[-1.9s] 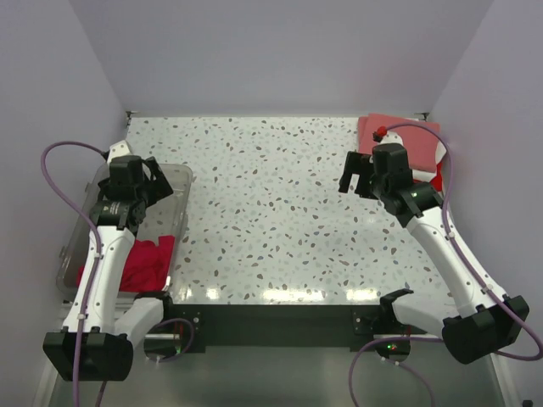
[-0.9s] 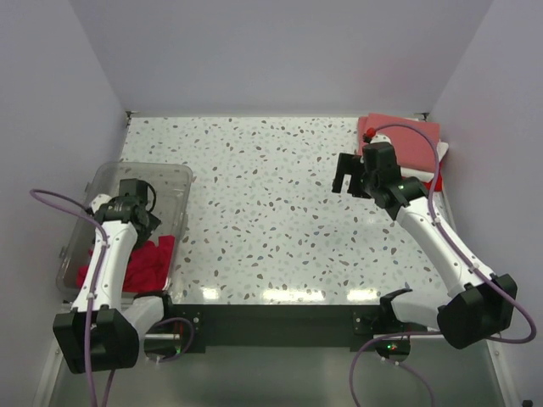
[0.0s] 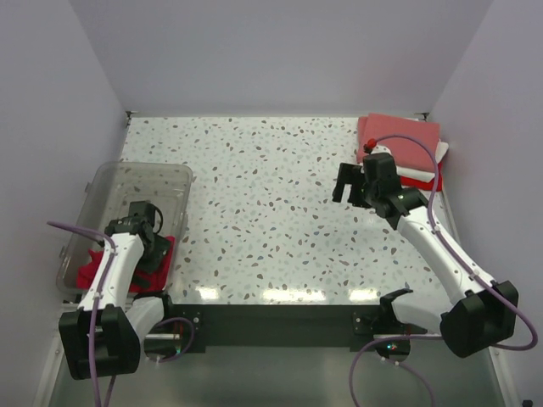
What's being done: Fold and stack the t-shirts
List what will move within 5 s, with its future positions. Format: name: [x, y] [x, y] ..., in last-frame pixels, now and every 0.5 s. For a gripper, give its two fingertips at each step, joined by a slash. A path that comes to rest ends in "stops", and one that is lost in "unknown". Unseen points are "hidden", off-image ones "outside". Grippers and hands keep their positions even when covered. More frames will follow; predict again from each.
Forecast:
crimson red t-shirt: [127, 265] [127, 264] [142, 203] [190, 130] [257, 190] [290, 225] [294, 229] [294, 229] [307, 216] [313, 203] [314, 202]
robot's left gripper: [149, 285]/[164, 258] [150, 254]/[150, 254] [118, 138]/[118, 138] [174, 22]/[174, 22] [305, 70]/[305, 70] [276, 155]/[301, 153] [218, 217]/[247, 214] [234, 232]/[260, 229] [252, 212]/[278, 210] [257, 183]/[283, 182] [225, 208]/[250, 203]
robot's right gripper: [334, 193]/[363, 197] [337, 193]/[366, 197] [332, 191]/[360, 196] [332, 188]/[360, 193] [343, 188]/[373, 194] [346, 205]/[375, 213] [325, 219]/[350, 226] [307, 222]/[330, 226] [310, 207]/[334, 212] [315, 185]/[338, 190] [319, 194]/[342, 199]

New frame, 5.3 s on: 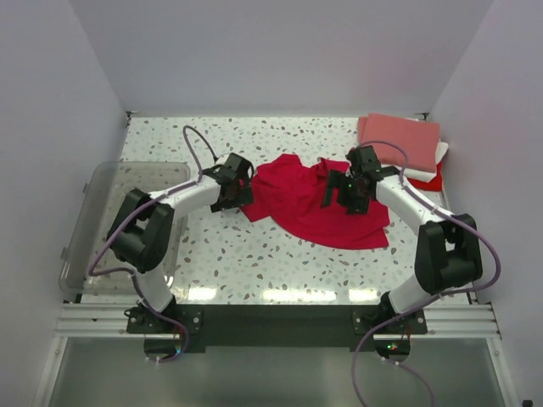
crimson red t-shirt: [314, 202] [314, 202] [311, 201] [307, 200] [305, 200] [305, 200] [304, 199] [295, 175] [298, 177] stops
robot's left gripper: [222, 208]/[246, 203] [227, 197]/[249, 192] [239, 192]/[239, 192] [222, 183]/[222, 183] [224, 185]/[224, 185] [223, 186]/[223, 186] [221, 185]/[221, 185] [216, 144]/[216, 144] [209, 117]/[209, 117] [194, 128]/[194, 128] [155, 95]/[155, 95]
robot's right gripper: [321, 206]/[345, 212] [325, 211]/[349, 218] [334, 225]/[359, 235] [358, 244]/[379, 261] [362, 248]/[375, 259] [366, 252]/[370, 255] [367, 243]/[367, 243] [389, 187]/[389, 187] [404, 167]/[404, 167] [429, 159]/[429, 159] [478, 131]/[478, 131]

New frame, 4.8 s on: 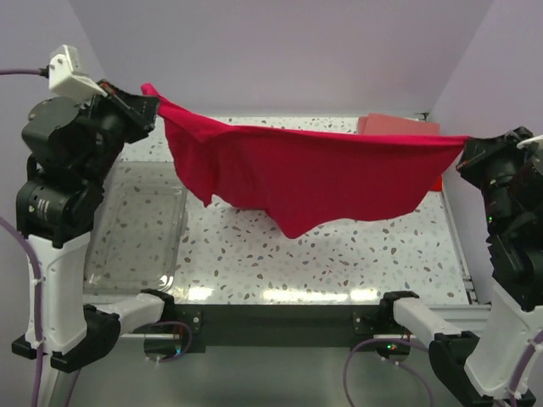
crimson red t-shirt: [299, 170] [302, 196] [307, 132] [303, 131] [317, 178] [297, 214] [289, 226] [288, 227] [288, 227] [288, 225] [292, 216]
robot's left gripper: [157, 97]/[157, 97] [205, 96]/[205, 96] [211, 54]/[211, 54] [165, 44]/[165, 44] [154, 52]/[154, 52] [240, 93]/[245, 93] [243, 129]/[267, 128] [240, 169]/[265, 169] [232, 196]/[256, 195] [233, 197]/[257, 196] [245, 180]/[269, 179]
robot's right gripper: [472, 136]/[472, 136] [436, 123]/[436, 123] [426, 89]/[426, 89] [481, 93]/[481, 93] [541, 122]/[541, 122] [426, 135]/[426, 135] [372, 137]/[399, 148] [346, 192]/[370, 202] [346, 213]/[372, 219] [350, 219]/[376, 223] [355, 212]/[381, 219]

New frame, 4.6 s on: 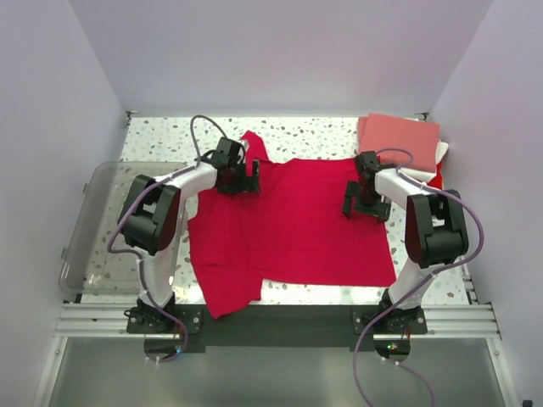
crimson red t-shirt: [288, 224] [293, 213] [297, 202] [299, 199] stops
robot's left gripper: [235, 193]/[260, 192] [247, 175]/[271, 174] [253, 161]/[277, 159] [226, 167]/[254, 165] [215, 234]/[241, 233] [211, 262]/[234, 259] [216, 269]/[239, 266] [223, 273]/[232, 272] [228, 272]/[228, 272] [231, 250]/[231, 250] [225, 253]/[225, 253]
robot's right gripper: [350, 218]/[377, 223] [358, 208]/[383, 216] [365, 195]/[390, 203] [363, 184]/[388, 195] [360, 199]/[386, 210] [360, 203]/[385, 214] [360, 204]/[385, 215] [358, 209]/[383, 220] [359, 213]/[384, 225] [372, 239]/[396, 257] [392, 244]/[407, 260]

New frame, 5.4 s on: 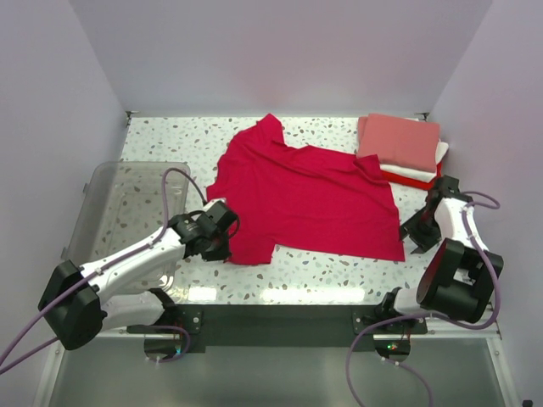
crimson red t-shirt: [300, 197] [299, 198] [299, 198] [298, 199] [297, 200] [294, 202] [290, 206] [290, 202] [290, 192] [290, 186] [290, 186]
robot's left gripper: [225, 257]/[225, 257] [225, 265]/[225, 265] [225, 267]/[225, 267] [226, 268]/[226, 268] [221, 264]/[221, 264] [214, 261]/[214, 261] [212, 265]/[212, 265] [217, 219]/[217, 219] [222, 186]/[222, 186] [223, 167]/[223, 167] [220, 157]/[235, 161]
robot's right gripper: [402, 241]/[412, 252] [399, 255]/[409, 265] [399, 254]/[408, 263] [400, 256]/[402, 259] [400, 260]/[400, 260] [386, 245]/[386, 245] [380, 252]/[380, 252] [377, 234]/[377, 234] [380, 214]/[380, 214] [382, 203]/[382, 203] [381, 198]/[382, 199]

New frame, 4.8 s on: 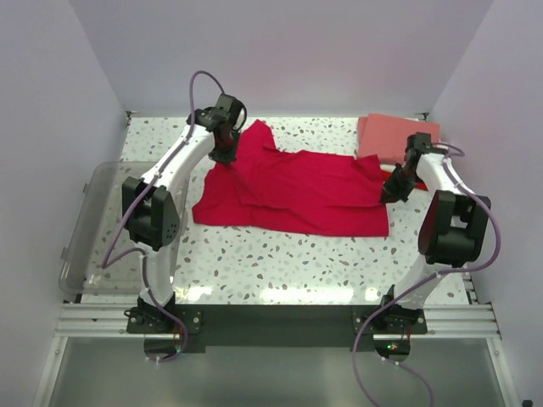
robot's left gripper: [226, 164]/[227, 164] [214, 164]/[242, 168] [218, 202]/[245, 203] [217, 217]/[244, 217] [212, 227]/[239, 227] [207, 227]/[234, 228] [205, 226]/[233, 227] [218, 198]/[246, 197] [215, 212]/[243, 211] [206, 205]/[235, 203] [202, 210]/[231, 207]
robot's right gripper: [381, 202]/[381, 202] [376, 198]/[391, 209] [378, 224]/[393, 234] [384, 231]/[385, 233] [390, 230]/[390, 230] [395, 229]/[395, 229] [396, 227]/[400, 229] [373, 188]/[388, 193] [282, 180]/[292, 180] [245, 205]/[254, 203] [249, 214]/[259, 211]

